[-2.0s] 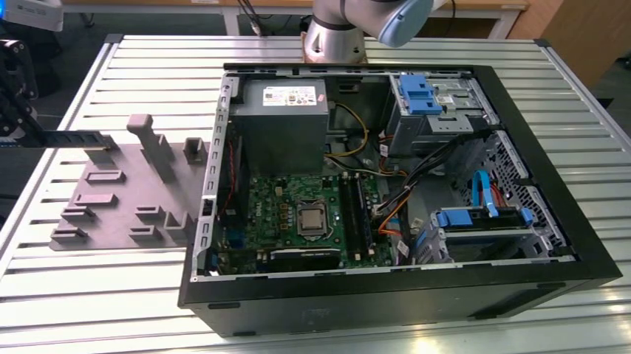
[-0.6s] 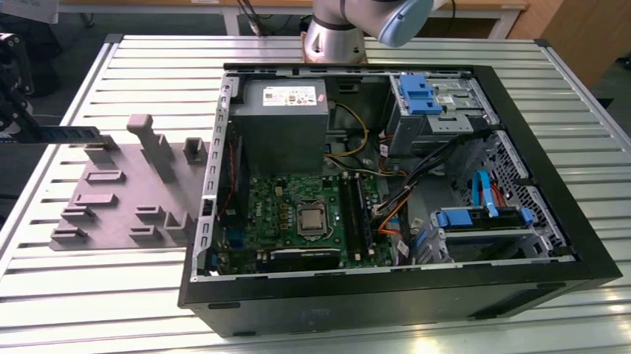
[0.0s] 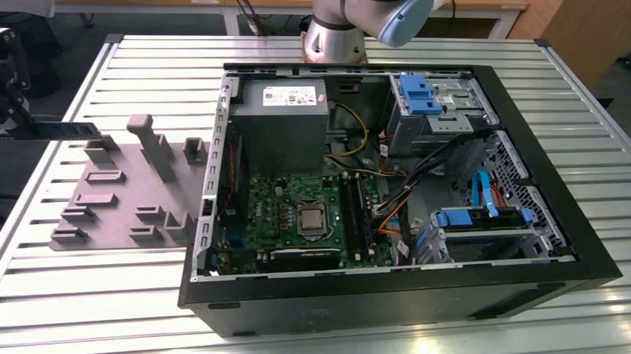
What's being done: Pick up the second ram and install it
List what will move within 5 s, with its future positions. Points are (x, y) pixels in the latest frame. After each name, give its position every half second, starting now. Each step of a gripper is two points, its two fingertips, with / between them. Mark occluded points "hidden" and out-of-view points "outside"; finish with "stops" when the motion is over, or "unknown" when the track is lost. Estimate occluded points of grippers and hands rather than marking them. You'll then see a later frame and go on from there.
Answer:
blue RAM stick: (33, 131) (29, 126) (25, 122) (23, 119) (21, 117) (19, 114) (17, 111) (19, 110) (21, 110) (25, 110) (29, 110)
gripper: (31, 136)/(29, 139) (28, 133)/(26, 136) (23, 128)/(21, 131) (17, 122)/(15, 125) (12, 118)/(10, 120) (12, 117)/(10, 120) (12, 117)/(10, 120) (14, 117)/(12, 120) (18, 117)/(16, 119) (21, 117)/(19, 119) (25, 117)/(23, 119)

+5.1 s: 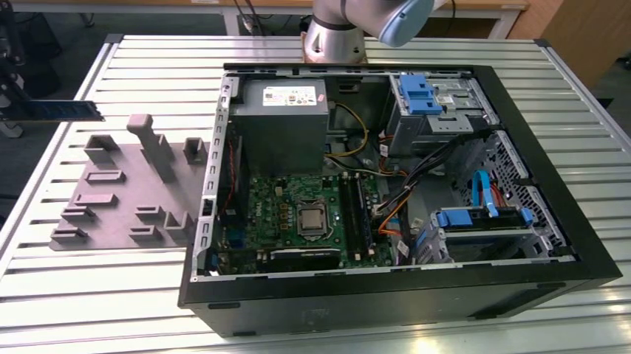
blue RAM stick: (30, 110) (33, 110) (36, 110) (39, 110) (42, 110) (46, 110) (49, 110) (53, 110) (57, 110) (62, 110) (66, 110)
gripper: (26, 117)/(24, 119) (29, 116)/(27, 119) (32, 116)/(30, 119) (35, 116)/(33, 119) (38, 116)/(36, 119) (41, 116)/(39, 119) (45, 116)/(43, 119) (48, 116)/(47, 119) (52, 116)/(51, 119) (56, 116)/(55, 119) (60, 116)/(59, 119)

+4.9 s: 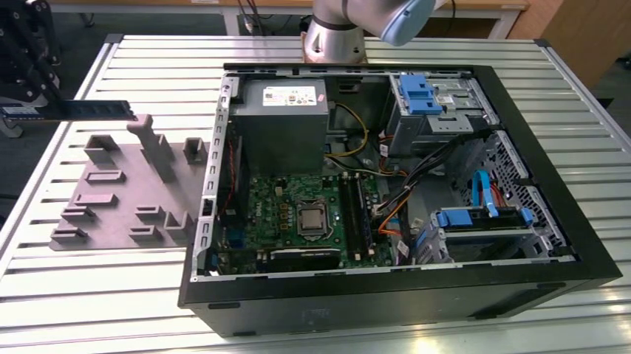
blue RAM stick: (65, 110) (69, 110) (72, 110) (76, 110) (82, 110) (87, 110) (92, 110) (98, 109) (109, 109) (124, 109) (134, 109)
gripper: (60, 116)/(58, 119) (64, 116)/(62, 119) (67, 116)/(66, 119) (72, 116)/(70, 119) (76, 116)/(74, 118) (80, 116)/(79, 118) (86, 115)/(85, 118) (93, 115)/(91, 118) (102, 115)/(101, 118) (118, 115)/(117, 118) (128, 115)/(126, 117)

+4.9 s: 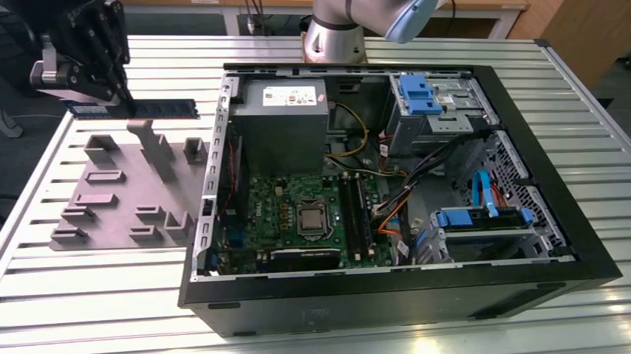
blue RAM stick: (132, 109) (141, 109) (152, 109) (163, 108) (174, 108) (186, 108) (198, 107) (210, 107) (222, 107) (235, 107) (250, 107)
gripper: (126, 115)/(125, 117) (136, 115)/(135, 117) (146, 114)/(145, 117) (157, 114)/(156, 117) (167, 114)/(166, 117) (179, 114)/(178, 116) (191, 114)/(190, 116) (203, 113)/(202, 116) (215, 113)/(214, 116) (227, 113)/(226, 115) (241, 113)/(241, 115)

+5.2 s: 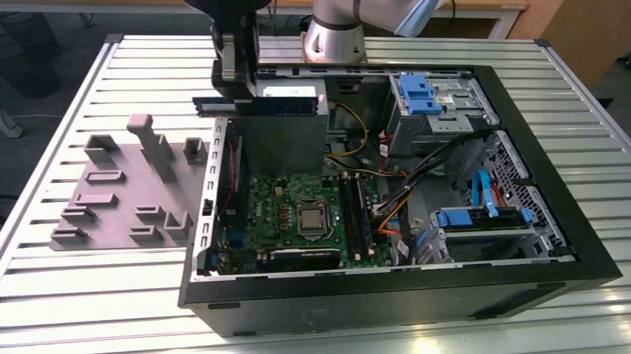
blue RAM stick: (256, 106) (271, 106) (286, 106) (300, 105) (314, 105) (328, 105) (336, 105) (341, 105) (346, 105) stops
gripper: (248, 112)/(247, 115) (262, 112)/(262, 115) (277, 112)/(277, 114) (291, 112)/(291, 114) (304, 111)/(304, 114) (317, 111)/(317, 114) (330, 111)/(330, 113) (334, 111)/(334, 113) stops

